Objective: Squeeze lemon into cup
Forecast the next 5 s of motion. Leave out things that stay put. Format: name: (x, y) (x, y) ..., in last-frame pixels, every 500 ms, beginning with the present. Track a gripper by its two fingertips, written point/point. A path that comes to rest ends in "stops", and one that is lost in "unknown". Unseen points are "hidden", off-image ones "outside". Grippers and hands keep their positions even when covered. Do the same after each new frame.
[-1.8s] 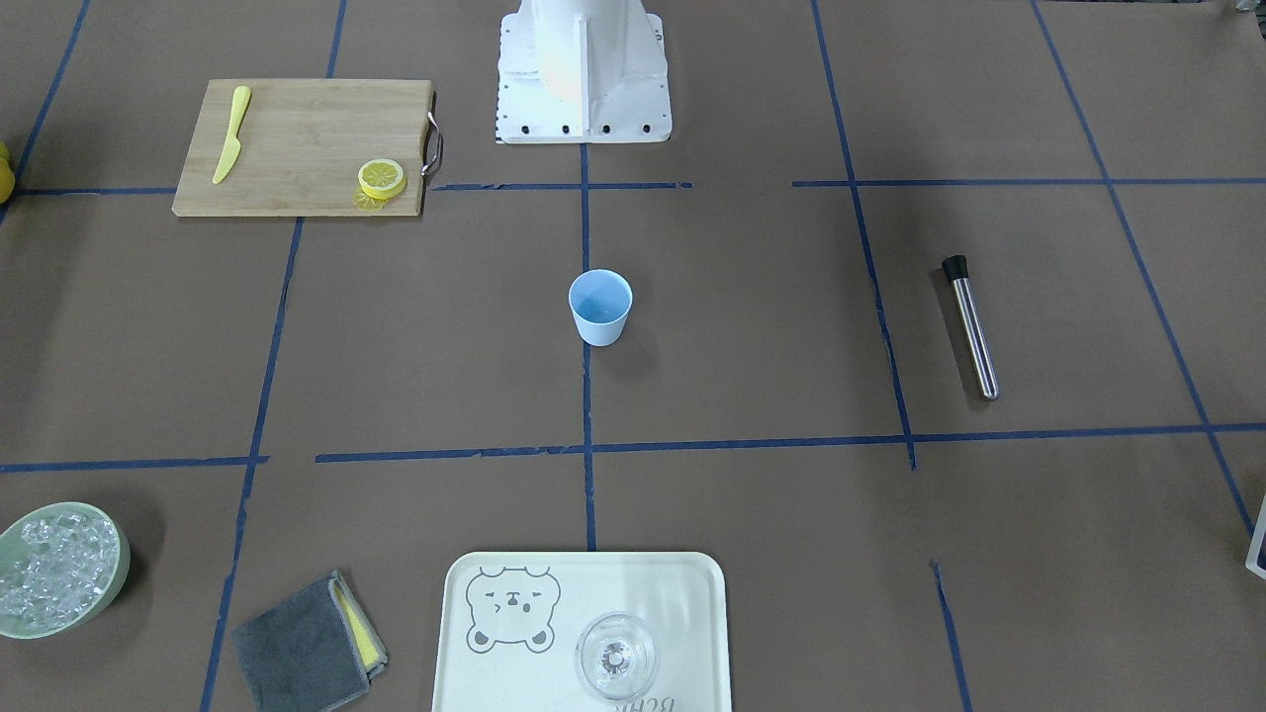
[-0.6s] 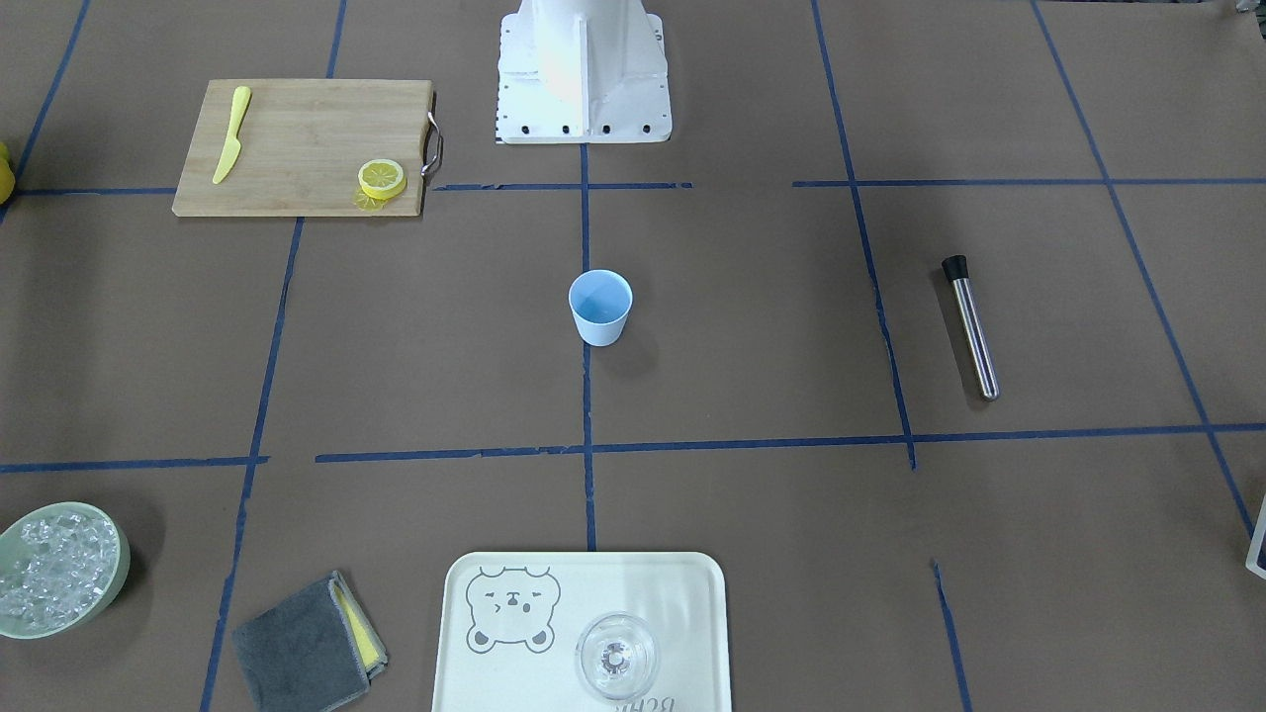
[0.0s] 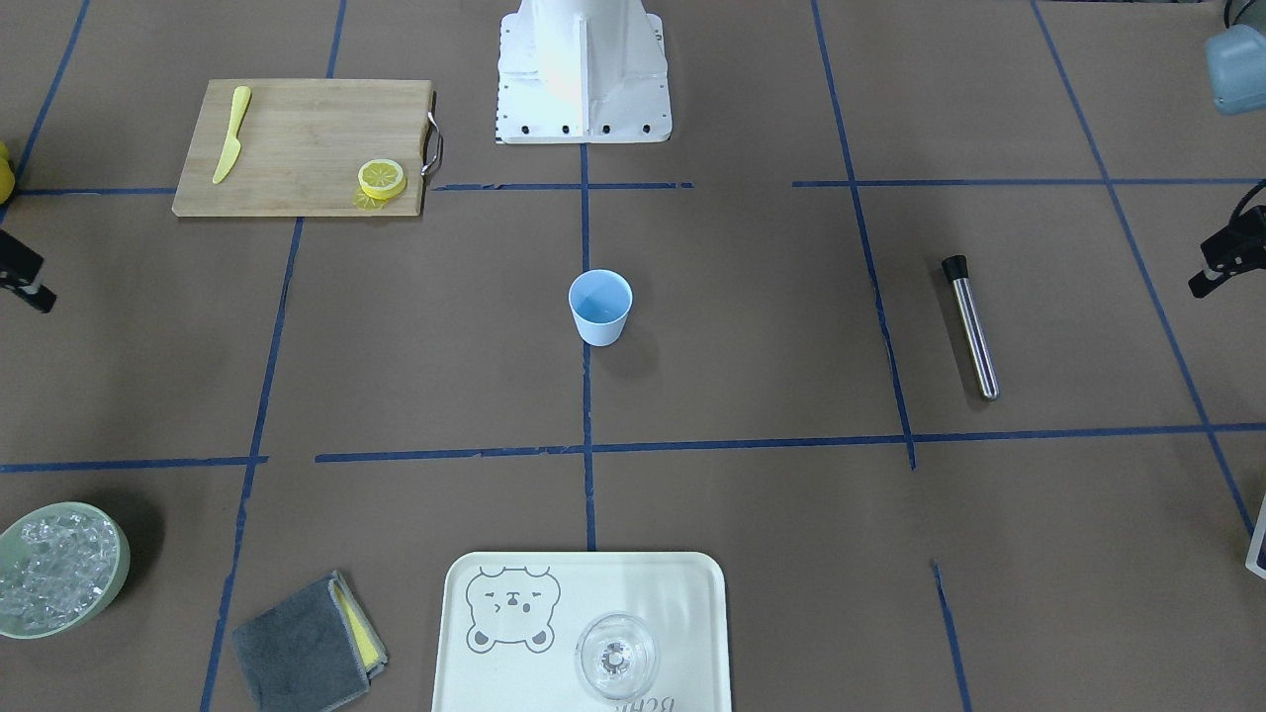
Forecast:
robot's left gripper: outside/(1196, 292) (1238, 307)/(1158, 293) (1233, 309)/(1152, 292) stops
robot's right gripper: (53, 307)/outside (225, 250)/(153, 254) (368, 194)/(304, 196) (417, 173)/(354, 174) (421, 178)/(358, 177) (415, 185)/(352, 183) (416, 183)/(354, 181) (416, 185)/(356, 183) (411, 187)/(364, 185) stops

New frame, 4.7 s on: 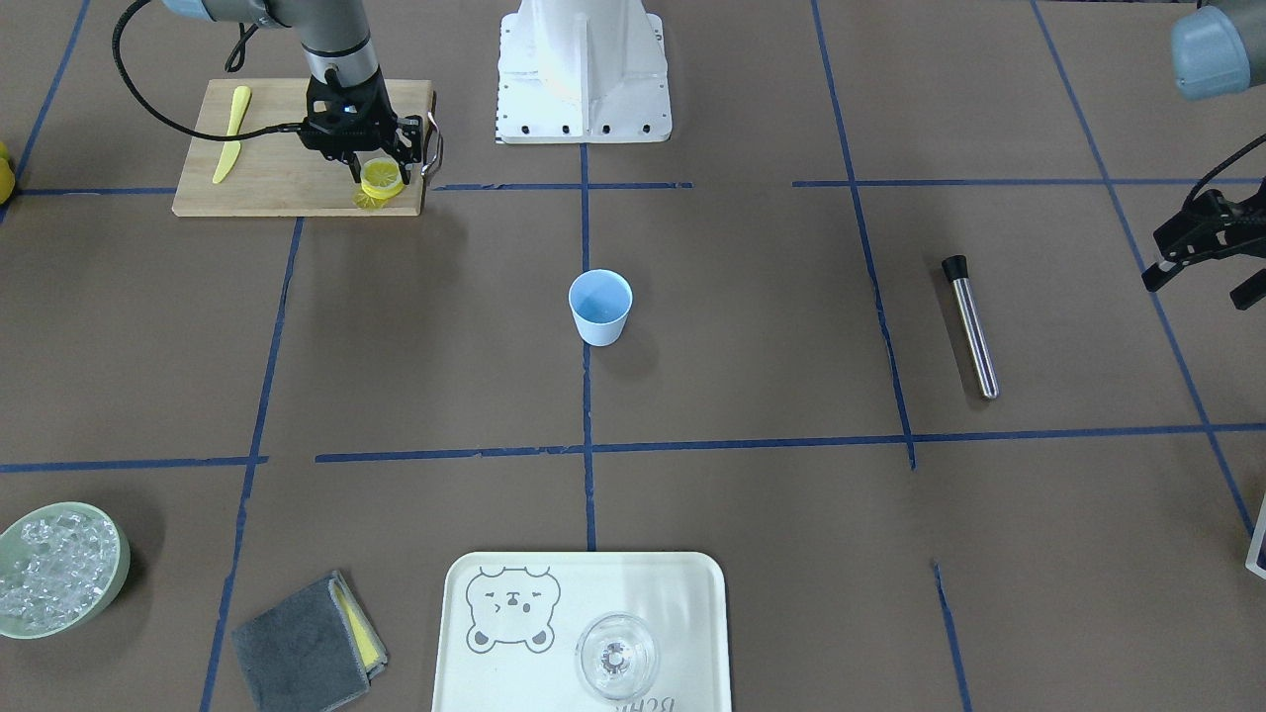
lemon slice: (380, 174) (375, 166) (370, 158) (363, 165) (442, 201) (519, 237) (578, 271) (594, 289) (597, 302) (599, 312) (599, 312)
robot's left gripper: (1232, 304)/(1150, 286) (1232, 304)/(1150, 286) (1232, 305)/(1150, 287) (1231, 306)/(1149, 288) (1190, 311)/(1112, 295) (1184, 331)/(1108, 315) (1184, 334)/(1108, 318) (1183, 335)/(1108, 319) (1184, 336)/(1109, 320) (1144, 327)/(1073, 315) (1084, 267)/(1010, 265)
robot's right gripper: (408, 185)/(366, 184) (407, 179)/(368, 179) (399, 168)/(359, 167) (392, 174)/(351, 173) (463, 202)/(418, 199) (570, 262)/(523, 255) (616, 289)/(570, 280) (622, 289)/(575, 280) (636, 292)/(569, 281) (592, 310)/(518, 299) (420, 324)/(335, 324)

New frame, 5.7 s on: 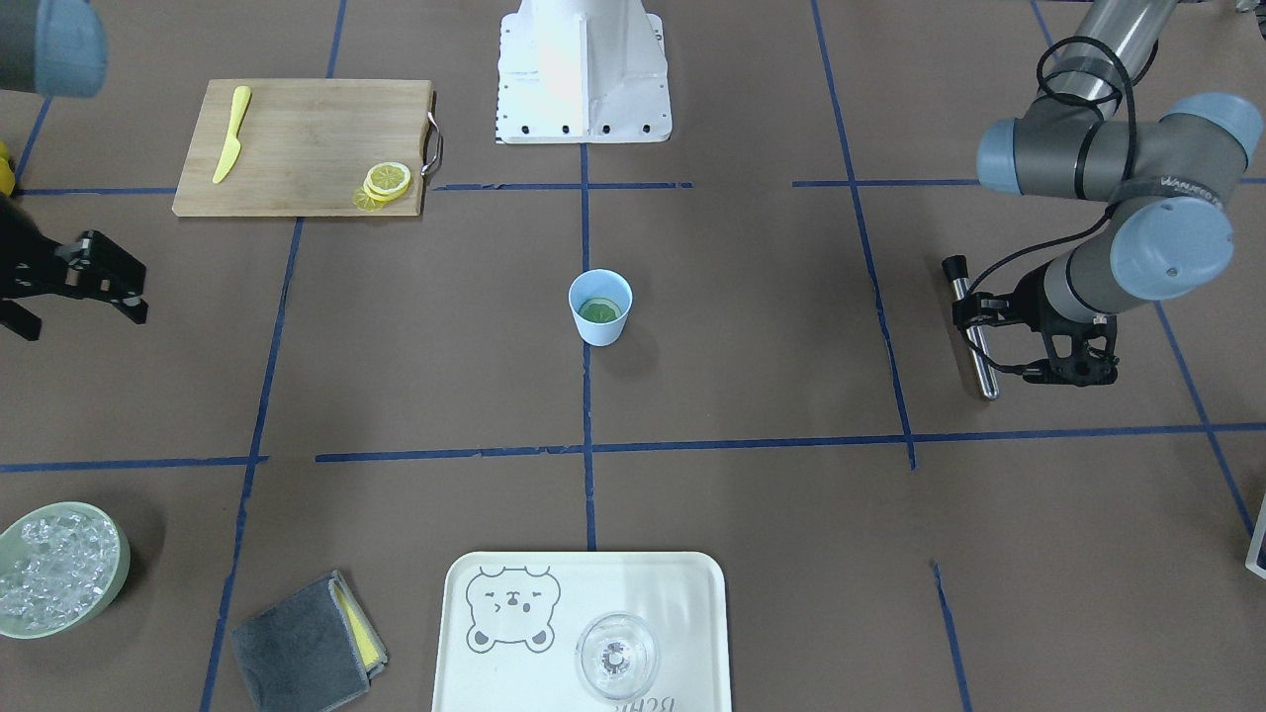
steel muddler with black tip: (969, 326) (969, 326) (971, 327) (974, 328) (977, 328) (979, 323) (982, 316) (913, 282) (824, 241) (761, 217) (705, 207)
robot's left gripper: (1027, 325)/(960, 323) (999, 341)/(935, 337) (993, 342)/(935, 338) (997, 344)/(946, 341) (985, 347)/(964, 345) (991, 335)/(970, 332) (1005, 321)/(976, 316) (885, 303)/(856, 297) (839, 255)/(808, 246) (786, 226)/(757, 216) (713, 212)/(687, 202)
robot's right gripper: (149, 318)/(51, 333) (48, 305)/outside (36, 304)/outside (37, 303)/outside (38, 303)/outside (32, 300)/outside outside outside outside outside outside

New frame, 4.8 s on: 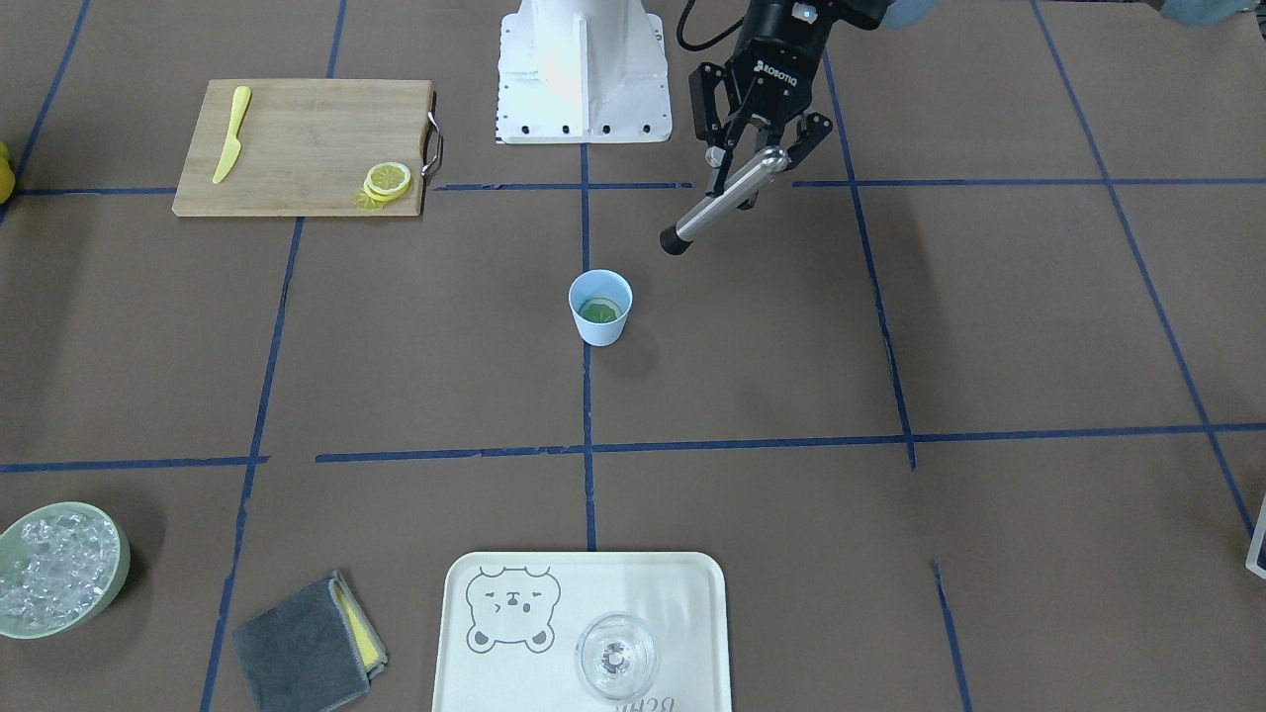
steel muddler with black tip: (722, 202) (677, 217) (633, 231) (620, 251) (617, 265) (613, 274) (612, 282) (668, 276) (724, 270) (811, 259) (907, 245)
robot's left gripper: (742, 207)/(716, 196) (665, 228)/(639, 217) (638, 234)/(612, 224) (627, 257)/(602, 248) (628, 279)/(604, 271) (624, 291)/(601, 283) (615, 286)/(592, 278) (619, 266)/(594, 254) (710, 277)/(684, 264) (878, 295)/(852, 284) (956, 269)/(931, 263)

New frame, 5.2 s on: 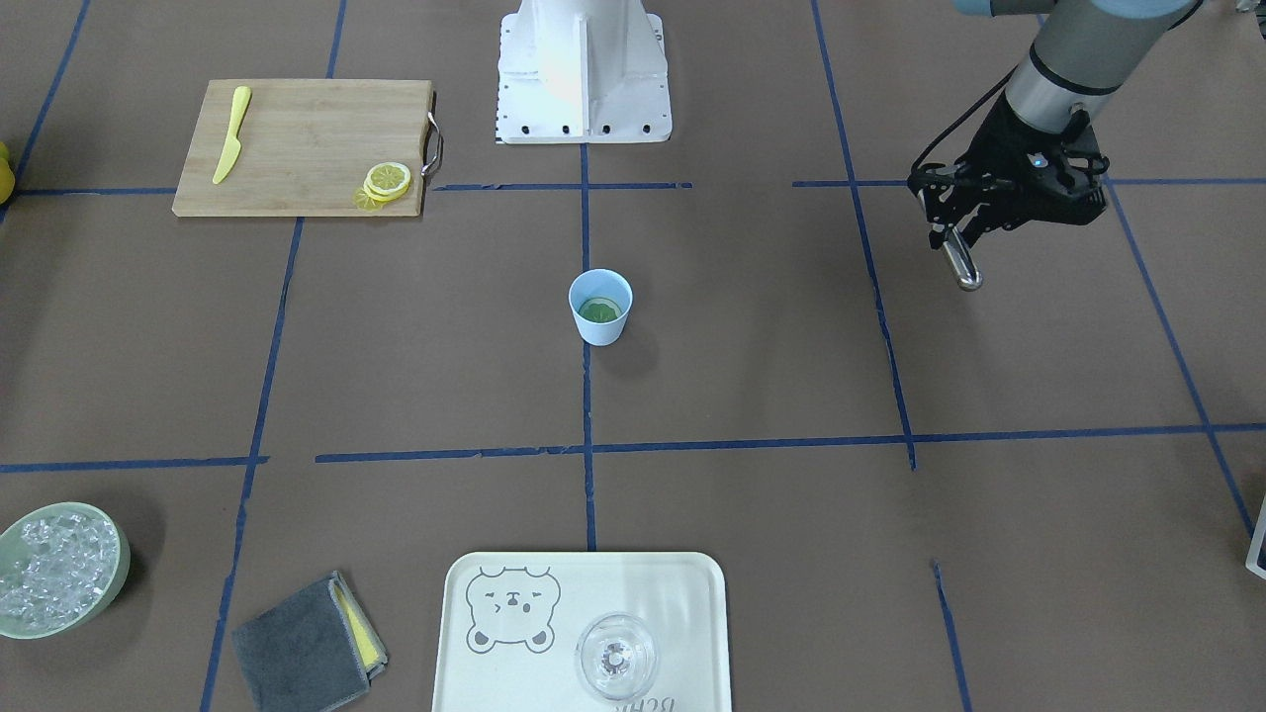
steel muddler with black tip: (952, 239) (941, 234) (941, 261) (943, 294) (941, 309) stops
robot's left gripper: (958, 247)/(934, 244) (949, 249)/(928, 248) (955, 279)/(935, 279) (949, 314)/(929, 314) (959, 329)/(930, 328) (1035, 341)/(966, 341) (1223, 332)/(1142, 326) outside/(1256, 280) outside outside outside

